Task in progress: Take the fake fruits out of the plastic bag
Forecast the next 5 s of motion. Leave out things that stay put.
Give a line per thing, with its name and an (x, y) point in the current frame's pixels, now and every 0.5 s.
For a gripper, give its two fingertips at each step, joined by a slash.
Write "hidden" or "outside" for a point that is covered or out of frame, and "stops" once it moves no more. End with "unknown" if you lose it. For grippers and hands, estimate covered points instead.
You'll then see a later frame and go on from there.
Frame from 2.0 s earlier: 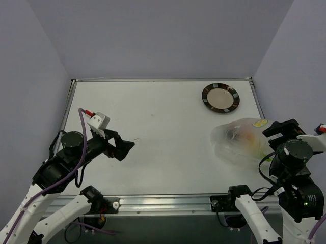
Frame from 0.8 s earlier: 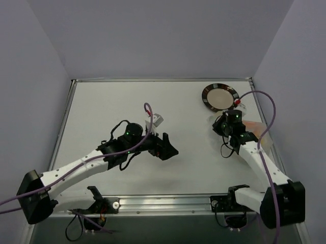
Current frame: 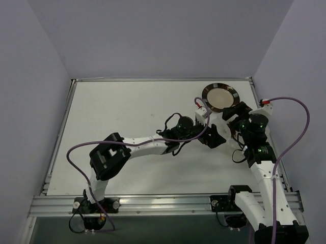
translucent plastic bag: (238, 132) (236, 134) (232, 134) (237, 131) (244, 130) (241, 129) (231, 130) (227, 139) (223, 135) stops
dark red apple: (234, 129) (232, 128) (231, 127) (230, 127) (230, 127) (229, 124) (222, 122) (214, 132) (210, 129) (206, 98) (212, 94)
orange persimmon: hidden (245, 131) hidden hidden (243, 136) hidden hidden (226, 140) (222, 139) (223, 135) (224, 135)
small green watermelon: hidden (251, 151) (246, 152) (244, 152) (243, 151) (241, 149) (235, 149) (228, 160) (224, 157) stops
yellow pear: hidden hidden hidden hidden hidden hidden (246, 141) hidden hidden (232, 147) (232, 146)
robot's left gripper: (216, 133)/(226, 141) (223, 133)/(224, 133) (202, 134)/(202, 134) (197, 139)/(197, 139) (204, 125)/(216, 137) (207, 122)/(219, 130) (196, 142)/(196, 142) (199, 152)/(199, 152) (201, 141)/(201, 141) (202, 142)/(202, 142) (201, 146)/(201, 146)
robot's right gripper: (223, 109)/(233, 116) (230, 109)/(243, 118) (236, 127)/(250, 137) (233, 129)/(234, 130) (238, 120)/(239, 122) (226, 115)/(235, 124) (212, 118)/(220, 124) (205, 132)/(215, 136) (201, 132)/(211, 134) (198, 100)/(208, 102) (219, 83)/(229, 88)

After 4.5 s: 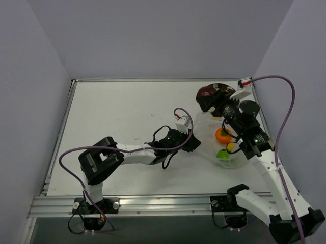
translucent plastic bag: (224, 138) (224, 137) (224, 136) (224, 136) (224, 136) (226, 136) (229, 138) (231, 138) (225, 140) (214, 142) (220, 140)
dark red apple: (206, 96) (212, 94) (219, 93) stops
orange persimmon: (224, 135) (224, 135) (224, 135) (224, 135) (224, 135) hidden (224, 135) (225, 136) (224, 135) (213, 136) (214, 140)
yellow pear: (232, 147) (232, 146) (233, 146) (233, 146) (233, 146) hidden (233, 147) (236, 149) (239, 149) hidden hidden
robot's left gripper: (201, 143)/(201, 143) (201, 147)/(201, 147) (200, 148)/(200, 148) (200, 149)/(200, 149) (199, 148)/(199, 148) (196, 143)/(204, 146) (196, 120)/(208, 128) (201, 131)/(212, 137) (203, 140)/(203, 140) (181, 149)/(189, 152) (168, 116)/(182, 120)
robot's right gripper: (198, 97)/(208, 99) (218, 85)/(228, 90) (214, 92)/(224, 96) (220, 86)/(231, 92) (208, 111)/(210, 112) (218, 134)/(220, 135) (227, 127)/(230, 128) (219, 124)/(231, 132) (217, 128)/(228, 135) (204, 131)/(214, 135) (206, 134)/(216, 139)

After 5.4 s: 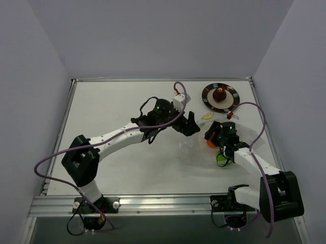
translucent plastic bag: (219, 141) (220, 140) (218, 144) (219, 149) (223, 152) (223, 152) (223, 152) (223, 152) (222, 147) (212, 143) (207, 136)
orange persimmon: (214, 140) (213, 141) (206, 139) (201, 113) (210, 102) (209, 100) (210, 98) (211, 95) (211, 93) stops
small green watermelon: (224, 158) (224, 158) (227, 158) (233, 161) (243, 163) (240, 162) (238, 162) (238, 162) (234, 161) (223, 157) (203, 141)
yellow pear: hidden hidden hidden hidden (243, 154) hidden hidden (240, 154) hidden hidden (212, 134)
robot's left gripper: (189, 122)/(199, 129) (200, 126)/(200, 126) (199, 129)/(199, 129) (200, 142)/(200, 142) (203, 146)/(203, 146) (201, 144)/(201, 144) (201, 145)/(201, 145) (202, 143)/(202, 143) (201, 133)/(201, 133) (188, 128)/(188, 128) (186, 120)/(186, 120)
robot's right gripper: (206, 134)/(216, 139) (205, 135)/(215, 140) (197, 139)/(207, 141) (192, 108)/(201, 110) (203, 96)/(213, 100) (205, 95)/(215, 98) (202, 96)/(216, 100) (200, 92)/(215, 96) (208, 120)/(209, 120) (210, 137)/(212, 137) (200, 123)/(201, 123)

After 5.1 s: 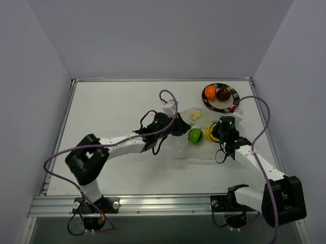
translucent plastic bag: (207, 134) (211, 136) (205, 135) (204, 135) (202, 135) stops
small green watermelon: (196, 136) (202, 134) (198, 132) (192, 131) (190, 107) (231, 80) (236, 96) (230, 101) stops
robot's left gripper: (191, 127)/(191, 127) (197, 134)/(197, 134) (189, 129)/(189, 129) (185, 126)/(185, 126) (184, 126)/(184, 126) (183, 127)/(183, 127) (183, 127)/(183, 127) (183, 127)/(183, 127) (183, 128)/(183, 128) (179, 133)/(179, 133) (181, 132)/(181, 132)
robot's right gripper: (212, 128)/(213, 129) (200, 131)/(213, 136) (189, 131)/(203, 135) (184, 132)/(196, 134) (182, 107)/(194, 107) (232, 78)/(245, 85) (227, 97)/(236, 104) (223, 97)/(232, 104) (222, 95)/(233, 104) (235, 96)/(239, 99) (191, 129)/(192, 129)

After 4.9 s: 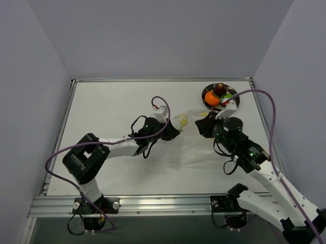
translucent plastic bag: (201, 137) (200, 136) (205, 133) (206, 132) (204, 131) (200, 131) (200, 121) (199, 124) (203, 128) (202, 138) (203, 136)
yellow pear: hidden (215, 128) hidden (211, 122) (206, 124) (199, 134) (192, 133) (200, 148) (187, 139) (195, 113) (234, 94)
robot's left gripper: (180, 132)/(180, 132) (182, 131)/(182, 131) (184, 130)/(184, 130) (187, 132)/(187, 132) (187, 132)/(187, 132) (189, 132)/(189, 132) (188, 129)/(188, 129) (187, 128)/(187, 128) (189, 129)/(189, 129) (187, 131)/(187, 131) (180, 125)/(180, 125)
robot's right gripper: (195, 121)/(196, 121) (202, 131)/(204, 131) (208, 120)/(222, 124) (207, 115)/(220, 119) (206, 115)/(216, 118) (195, 126)/(204, 128) (187, 127)/(196, 127) (194, 142)/(204, 144) (174, 146)/(181, 144) (186, 112)/(195, 110) (235, 88)/(245, 94)

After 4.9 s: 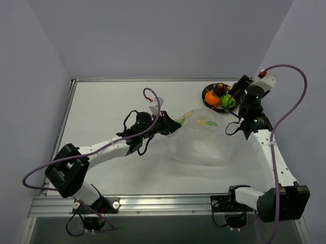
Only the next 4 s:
translucent plastic bag: (203, 136) (198, 138) (196, 138) (195, 138) (195, 138) (198, 137) (214, 138) (220, 139) (222, 140)
orange persimmon: (212, 98) (212, 98) (211, 96) (211, 92) stops
yellow pear: (235, 93) (227, 105) (221, 105) (216, 103) (217, 102) stops
robot's left gripper: (181, 126)/(181, 126) (176, 130)/(176, 130) (175, 131)/(175, 131) (176, 131)/(176, 131) (176, 131)/(176, 131) (179, 131)/(179, 131) (214, 137)/(214, 137) (194, 125)/(208, 131) (122, 112)/(140, 119)
robot's right gripper: (234, 84)/(244, 90) (225, 99)/(233, 104) (218, 98)/(226, 103) (214, 96)/(222, 101) (209, 94)/(222, 100) (216, 81)/(231, 88) (234, 83)/(251, 92) (241, 94)/(259, 102) (259, 117)/(274, 126)

